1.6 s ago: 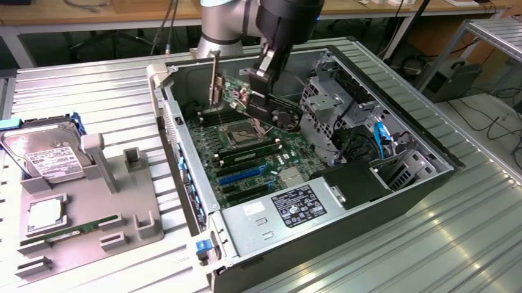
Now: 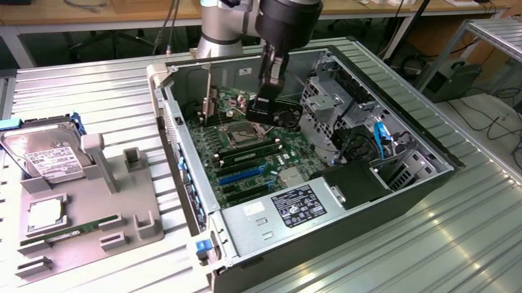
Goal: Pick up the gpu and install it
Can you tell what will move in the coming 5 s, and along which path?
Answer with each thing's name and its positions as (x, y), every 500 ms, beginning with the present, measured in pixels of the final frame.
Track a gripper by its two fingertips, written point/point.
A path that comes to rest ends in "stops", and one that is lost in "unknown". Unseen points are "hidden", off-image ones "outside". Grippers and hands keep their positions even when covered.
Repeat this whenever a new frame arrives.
graphics card: (251, 107) (251, 110) (250, 112) (250, 114) (250, 116) (250, 121) (251, 128) (251, 134) (249, 139) (246, 142) (244, 146)
gripper: (305, 102)/(304, 108) (304, 104)/(304, 110) (303, 105)/(304, 111) (303, 107)/(305, 113) (302, 109)/(305, 115) (303, 113)/(306, 119) (303, 119)/(306, 125) (301, 124)/(304, 131) (299, 129)/(302, 136) (296, 132)/(299, 138) (294, 136)/(298, 142)

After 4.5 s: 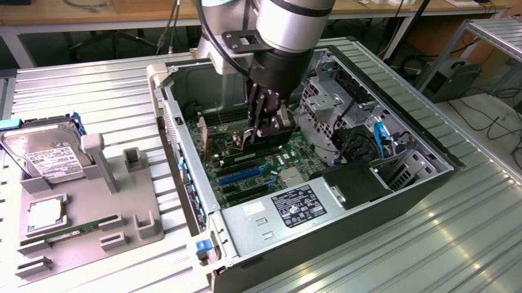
graphics card: (246, 142) (244, 146) (243, 150) (242, 153) (241, 155) (240, 158) (239, 161) (239, 162) stops
gripper: (296, 132)/(299, 138) (294, 136)/(298, 142) (293, 139)/(297, 146) (292, 143)/(295, 150) (291, 146)/(294, 153) (290, 149)/(292, 156) (287, 152)/(290, 159) (286, 155)/(289, 161) (285, 156)/(288, 163) stops

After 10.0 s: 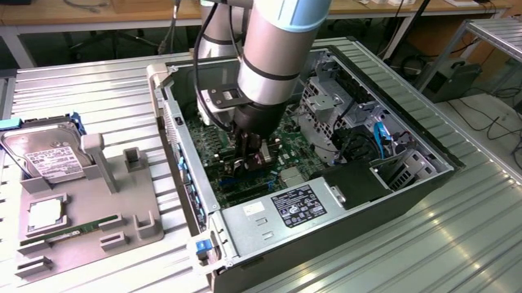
gripper: (281, 157)/(286, 169) (282, 150)/(287, 162) (283, 148)/(288, 160) (283, 148)/(288, 160) (284, 152)/(286, 156) (285, 154)/(285, 154) (285, 155)/(285, 155) stops

